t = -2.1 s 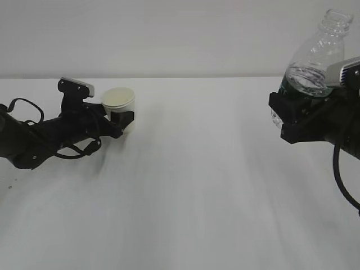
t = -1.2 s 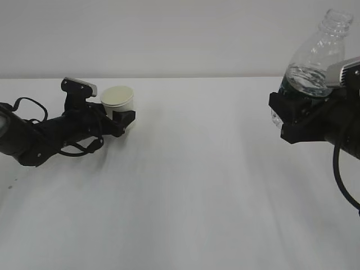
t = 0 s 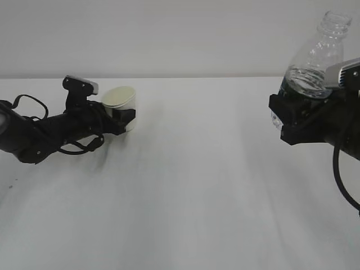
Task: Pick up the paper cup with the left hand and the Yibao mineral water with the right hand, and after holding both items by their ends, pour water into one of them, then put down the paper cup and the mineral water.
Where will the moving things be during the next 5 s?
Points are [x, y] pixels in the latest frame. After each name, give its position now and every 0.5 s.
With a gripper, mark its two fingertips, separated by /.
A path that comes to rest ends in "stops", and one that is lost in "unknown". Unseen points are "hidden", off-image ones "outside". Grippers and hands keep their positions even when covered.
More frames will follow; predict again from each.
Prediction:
white paper cup: [120, 107] [116, 102] [116, 94] [113, 83] [103, 77] [83, 68] [68, 77] [92, 98] [135, 119] [167, 138] [180, 159]
clear water bottle with green label: [309, 77] [309, 77] [309, 77] [308, 77] [308, 78] [307, 78] [306, 78] [300, 82] [289, 90] [279, 99] [273, 101]
robot's left gripper: [120, 106]/[136, 110] [118, 101]/[133, 105] [119, 93]/[132, 99] [116, 79]/[130, 85] [107, 72]/[122, 78] [83, 61]/[101, 65] [68, 75]/[87, 77] [89, 96]/[108, 102] [139, 113]/[157, 126] [170, 129]/[187, 148] [185, 151]/[201, 177]
robot's right gripper: [272, 102]/[295, 93] [272, 102]/[295, 93] [272, 102]/[295, 93] [272, 102]/[295, 94] [271, 103]/[295, 94] [270, 103]/[294, 94] [269, 104]/[293, 94] [264, 107]/[286, 98] [253, 117]/[273, 106] [243, 127]/[262, 114] [236, 131]/[254, 116]

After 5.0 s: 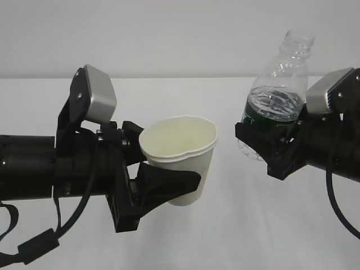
white paper cup: [180, 158] [185, 167] [185, 167] [185, 167] [185, 163] [185, 169] [185, 174] [185, 176] [187, 175] [190, 166] [192, 161]
clear water bottle with green label: [274, 101] [267, 103] [257, 88] [248, 73] [241, 70] [239, 70] [238, 71] [238, 71] [238, 62] stops
robot's left gripper: [185, 149]/[200, 174] [191, 157]/[204, 186] [191, 157]/[204, 186] [192, 157]/[205, 186] [192, 154]/[205, 182] [191, 152]/[206, 182] [190, 150]/[207, 185] [192, 152]/[205, 179] [195, 151]/[208, 177] [199, 138]/[212, 165] [199, 137]/[212, 163]
robot's right gripper: [237, 130]/[255, 115] [231, 136]/[247, 119] [222, 123]/[237, 105] [217, 110]/[230, 90] [214, 111]/[224, 89] [215, 111]/[222, 87] [216, 116]/[223, 91] [216, 116]/[223, 91] [216, 113]/[222, 87] [217, 100]/[222, 73] [221, 104]/[225, 76]

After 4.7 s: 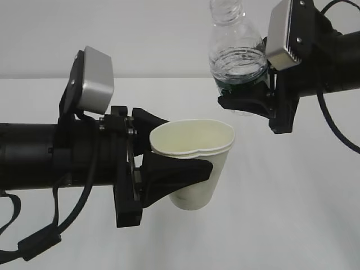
white paper cup: [192, 161] [192, 162] [193, 165] [193, 164] [194, 164] [194, 164] [195, 163] [196, 163] [196, 163] [197, 162] [199, 167]
clear water bottle with green label: [238, 57] [238, 61] [238, 63] [238, 66] [239, 70] [241, 75] [241, 78] [242, 81] stops
robot's left gripper: [199, 137]/[212, 163] [200, 137]/[212, 163] [200, 139]/[212, 164] [201, 140]/[213, 166] [201, 140]/[213, 166] [202, 140]/[214, 166] [202, 140]/[214, 165] [203, 139]/[215, 165] [204, 139]/[216, 165] [205, 138]/[217, 164] [206, 142]/[217, 168]
robot's right gripper: [218, 101]/[223, 74] [222, 104]/[225, 75] [223, 104]/[225, 74] [226, 103]/[226, 73] [227, 103]/[226, 72] [229, 102]/[226, 71] [230, 102]/[226, 71] [230, 102]/[225, 70] [231, 101]/[225, 70] [231, 101]/[224, 70] [230, 98]/[223, 67]

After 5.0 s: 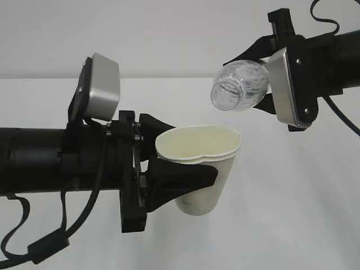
white paper cup: [199, 167] [201, 172] [202, 170] [203, 168] [204, 167] stops
robot's left gripper: [206, 142]/[217, 168] [209, 150]/[220, 175] [208, 146]/[219, 171] [211, 143]/[222, 169] [212, 143]/[223, 169] stops
robot's right gripper: [230, 98]/[223, 67] [230, 97]/[223, 66] [229, 94]/[222, 63] [229, 91]/[221, 60] [228, 88]/[220, 58] [229, 88]/[220, 58] [228, 86]/[220, 56] [227, 83]/[219, 53] [226, 80]/[218, 49] stops

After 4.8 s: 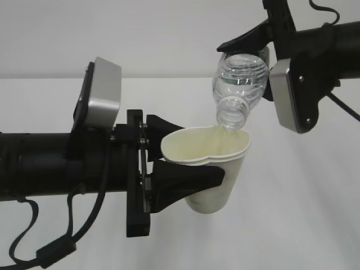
clear water bottle with green label: [242, 80] [242, 79] [241, 78] [241, 78] [240, 78] [240, 76] [239, 74] stops
robot's right gripper: [226, 78]/[218, 48] [226, 75]/[217, 45] [226, 74]/[217, 44] [225, 74]/[216, 44] [224, 72]/[215, 42] [223, 71]/[215, 40] [223, 70]/[215, 39] stops

